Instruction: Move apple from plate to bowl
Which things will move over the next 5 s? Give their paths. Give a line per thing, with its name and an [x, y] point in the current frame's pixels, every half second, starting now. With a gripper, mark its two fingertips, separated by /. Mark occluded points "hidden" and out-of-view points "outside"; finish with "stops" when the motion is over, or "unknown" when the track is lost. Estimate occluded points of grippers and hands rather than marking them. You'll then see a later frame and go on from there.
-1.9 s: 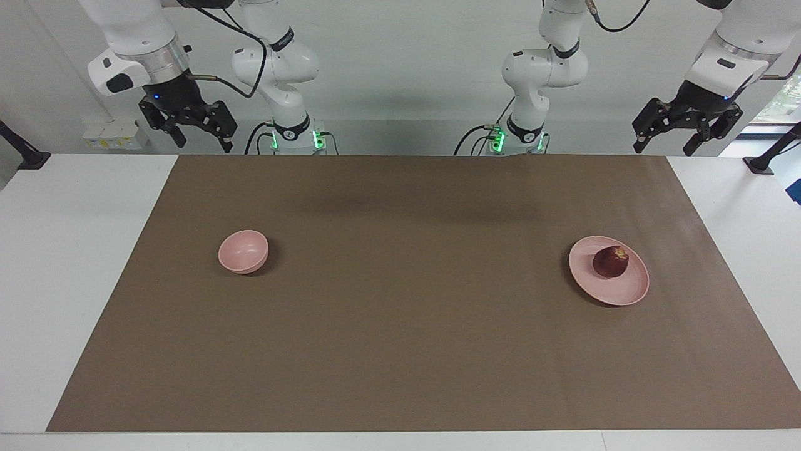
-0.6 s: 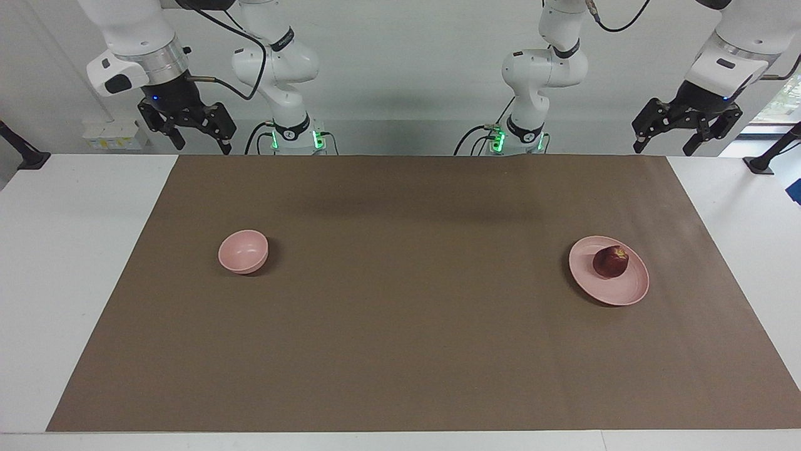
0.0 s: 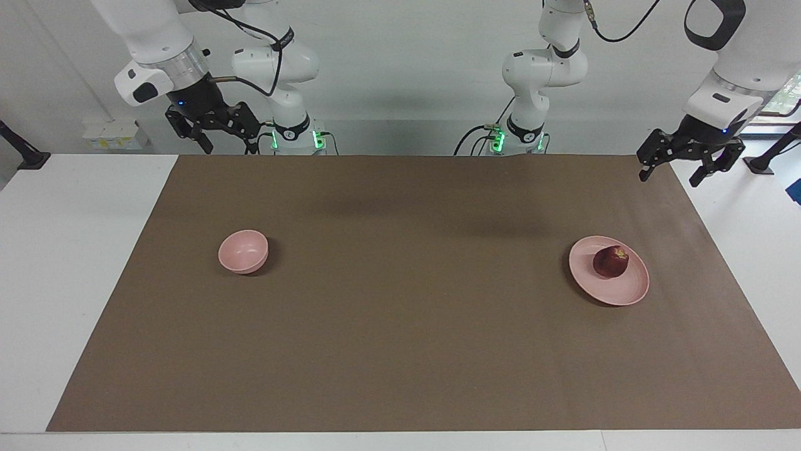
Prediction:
dark red apple: [611, 262] [611, 262] [611, 262] [611, 262] [611, 263] [610, 264] [586, 260] [532, 244] [477, 220] [437, 197] [429, 190]
robot's left gripper: [645, 179]/[692, 184] [628, 220]/[670, 224] [617, 247]/[655, 251] [604, 262]/[638, 266] [603, 262]/[629, 265] [602, 262]/[626, 265] [581, 257]/[604, 263] [524, 242]/[546, 253] [466, 210]/[486, 225] [433, 189]/[452, 203] [425, 184]/[443, 197]
robot's right gripper: [212, 150]/[254, 150] [263, 174]/[301, 175] [301, 197]/[335, 200] [327, 194]/[355, 203] [352, 192]/[371, 208] [370, 191]/[379, 215] [387, 179]/[391, 208] [409, 176]/[409, 207] [425, 178]/[426, 209] stops

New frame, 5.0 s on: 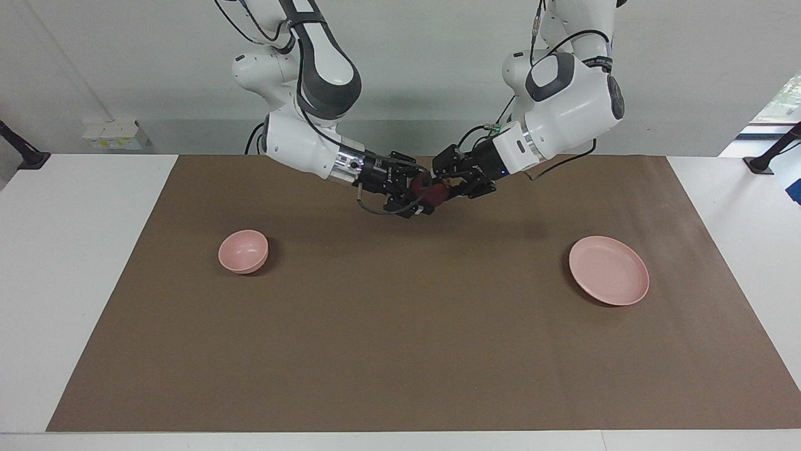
dark red apple: [429, 190] [430, 190] [432, 190] [432, 189] [432, 189] [407, 204] [351, 220] [270, 228] [244, 236] [239, 243] [239, 249]
robot's left gripper: [425, 184]/[443, 197] [426, 185]/[444, 198] [426, 184]/[450, 200] [438, 195]/[469, 212] [450, 204]/[483, 219] [501, 217]/[534, 226] [528, 226]/[566, 231] [554, 225]/[596, 229] [588, 189]/[635, 190] [592, 175]/[638, 175] [597, 175]/[643, 174]
robot's right gripper: [431, 180]/[432, 209] [432, 182]/[434, 207] [433, 183]/[434, 206] [433, 184]/[435, 206] [430, 186]/[434, 207] [403, 201]/[413, 217] [344, 222]/[363, 232] [259, 230]/[284, 236] [222, 235]/[248, 240] [228, 244]/[253, 248] [226, 250]/[251, 254]

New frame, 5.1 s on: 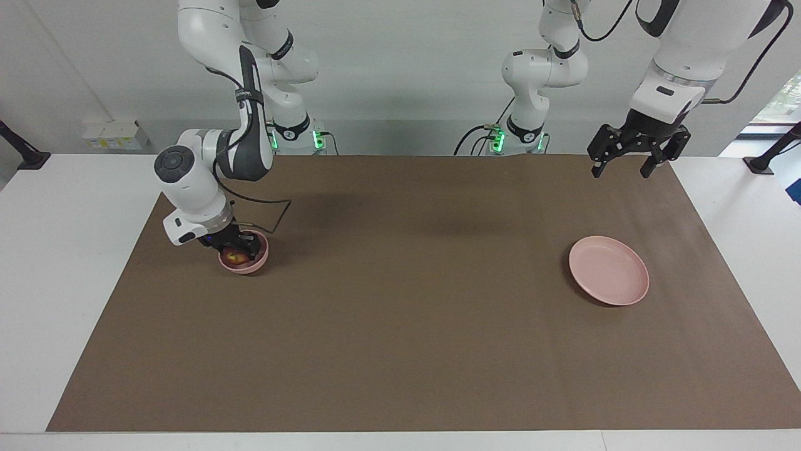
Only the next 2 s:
robot's left gripper: [598, 174]/[643, 174] [605, 170]/[651, 171] [614, 166]/[661, 168] stops
robot's right gripper: [225, 252]/[251, 256] [219, 245]/[253, 250] [205, 191]/[245, 196] [174, 132]/[218, 137] [179, 130]/[222, 135]

